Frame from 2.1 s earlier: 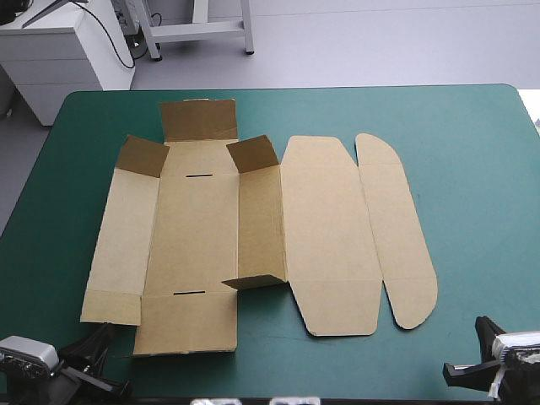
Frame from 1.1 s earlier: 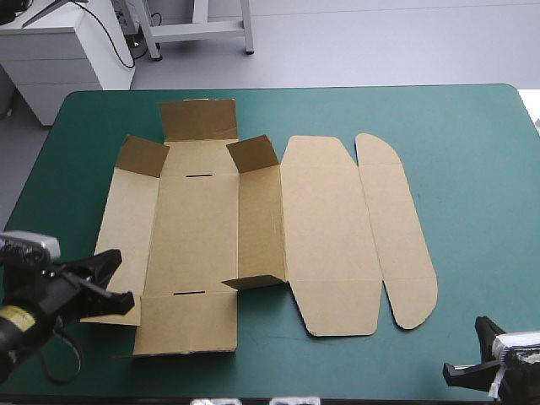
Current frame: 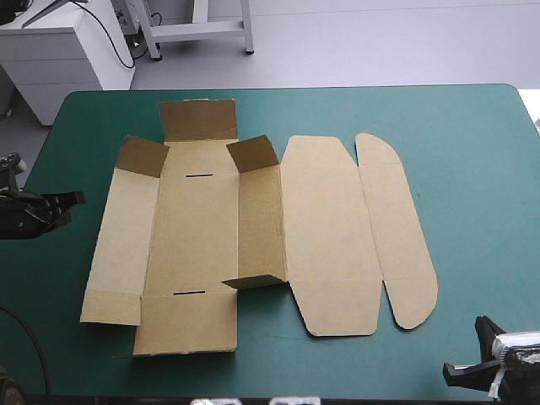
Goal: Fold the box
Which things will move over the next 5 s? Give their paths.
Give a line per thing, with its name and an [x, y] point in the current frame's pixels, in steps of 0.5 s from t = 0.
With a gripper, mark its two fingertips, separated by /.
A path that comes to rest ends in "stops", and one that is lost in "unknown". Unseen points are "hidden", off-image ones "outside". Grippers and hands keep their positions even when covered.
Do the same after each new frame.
brown cardboard box: [256, 234] [256, 234] [256, 234] [256, 234] [254, 226] [252, 219] [281, 229] [305, 251] [331, 265] [341, 272] [342, 274]
left gripper: [67, 213]/[70, 219] [74, 234]/[70, 242] [95, 244]/[82, 254] [123, 249]/[105, 258] [127, 236]/[116, 243] [130, 223]/[126, 228] [169, 190]/[165, 194] [233, 148]/[231, 152] [282, 146]/[280, 153] [303, 155]/[301, 165] [306, 161]/[303, 172]
right gripper: [478, 319]/[485, 317] [478, 319]/[485, 317] [478, 319]/[485, 317] [478, 319]/[485, 317] [478, 319]/[485, 317] [478, 319]/[485, 317] [478, 319]/[485, 317] [478, 319]/[485, 317] [478, 318]/[486, 316] [476, 317]/[485, 315] [469, 278]/[476, 276]

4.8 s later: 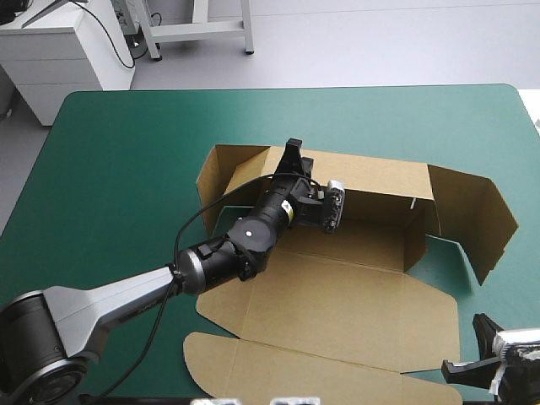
brown cardboard box: [343, 274] [341, 275] [340, 275] [331, 276] [323, 276] [322, 276] [321, 275] [320, 275] [319, 276] [320, 276] [325, 278]
left gripper: [307, 160]/[304, 171] [305, 162]/[302, 172] [303, 163]/[300, 173] [303, 163]/[300, 173] [303, 163]/[300, 173] [304, 163]/[301, 173] [304, 164]/[301, 174] [300, 162]/[298, 172] [294, 160]/[292, 171] [295, 161]/[293, 173] [304, 165]/[305, 181]
right gripper: [475, 316]/[483, 315] [461, 235]/[468, 232] [448, 155]/[452, 151] [438, 177]/[442, 172] [429, 199]/[432, 195] [418, 236]/[423, 228] [402, 250]/[409, 246] [397, 218]/[412, 215] [396, 207]/[407, 205] [394, 198]/[402, 197] [389, 192]/[397, 191]

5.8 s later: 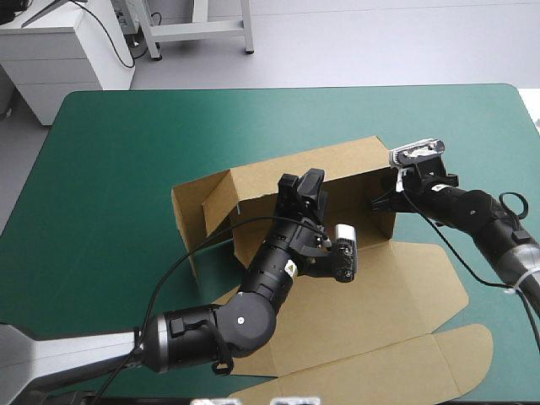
brown cardboard box: [332, 279] [334, 274] [320, 268] [303, 261] [289, 255] [289, 254] [291, 255] [295, 260] [288, 235] [280, 210] [272, 192]
left gripper: [318, 171]/[323, 194] [258, 137]/[265, 144] [197, 144]/[203, 146] [137, 158]/[141, 158] [88, 170]/[90, 168] [89, 170]/[92, 168] [93, 173]/[96, 171] [99, 170]/[102, 169] [113, 152]/[114, 153] [126, 134]/[127, 138] [138, 121]/[138, 127]
right gripper: [382, 183]/[389, 181] [388, 174]/[395, 173] [377, 170]/[384, 169] [363, 167]/[370, 167] [354, 163]/[362, 162] [359, 154]/[375, 154] [347, 176]/[362, 174] [349, 176]/[356, 175] [358, 153]/[364, 152] [366, 130]/[372, 129] [367, 112]/[372, 112]

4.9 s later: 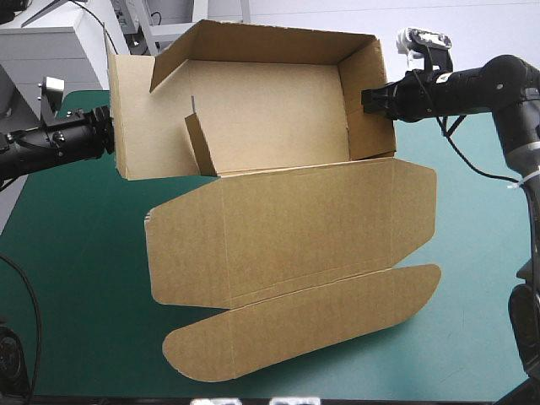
brown cardboard box: [274, 190] [260, 204] [248, 213] [257, 217] [261, 228] [246, 243] [240, 250] [246, 240] [281, 269] [282, 275] [283, 282]
left gripper: [138, 120]/[138, 126] [143, 128]/[143, 135] [146, 136]/[146, 143] [171, 145]/[171, 153] [175, 168]/[174, 175] [148, 188]/[145, 193] [136, 193]/[131, 199] [166, 161]/[160, 165] [211, 181]/[204, 184] [222, 190]/[206, 190] [233, 199]/[208, 197]
right gripper: [373, 111]/[379, 111] [336, 118]/[342, 117] [310, 124]/[316, 123] [311, 127]/[317, 126] [304, 136]/[310, 135] [285, 150]/[291, 148] [277, 158]/[283, 156] [313, 160]/[319, 159] [347, 178]/[354, 177] [344, 189]/[357, 187] [340, 200]/[360, 196]

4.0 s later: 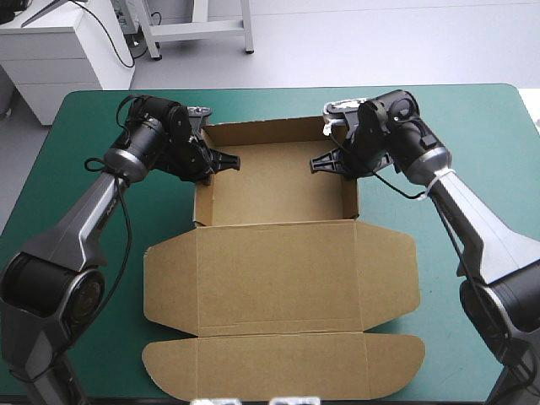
brown cardboard box: [281, 269] [282, 275] [283, 282] [287, 279] [288, 274] [289, 274] [289, 274] [289, 274] [289, 273] [309, 252] [347, 232]
left gripper: [211, 181]/[204, 184] [222, 190]/[206, 190] [233, 199]/[208, 197] [246, 194]/[211, 190] [244, 178]/[209, 174] [220, 167]/[193, 166] [169, 174]/[160, 180] [144, 300]/[140, 311] [134, 330]/[130, 336] [135, 337]/[131, 343] [136, 343]/[132, 349]
right gripper: [347, 178]/[354, 177] [344, 189]/[357, 187] [340, 200]/[360, 196] [335, 198]/[366, 193] [334, 181]/[366, 176] [339, 155]/[371, 151] [352, 140]/[385, 137] [350, 155]/[382, 153] [345, 198]/[365, 196] [372, 187]/[385, 185] [395, 177]/[402, 175]

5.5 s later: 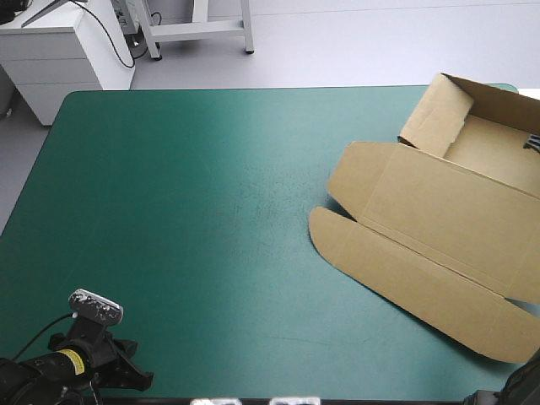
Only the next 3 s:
brown cardboard box: [469, 217] [482, 226] stops
right gripper: outside outside outside outside [510, 243]/[520, 240] [469, 300]/[485, 301] [459, 323]/[474, 322]

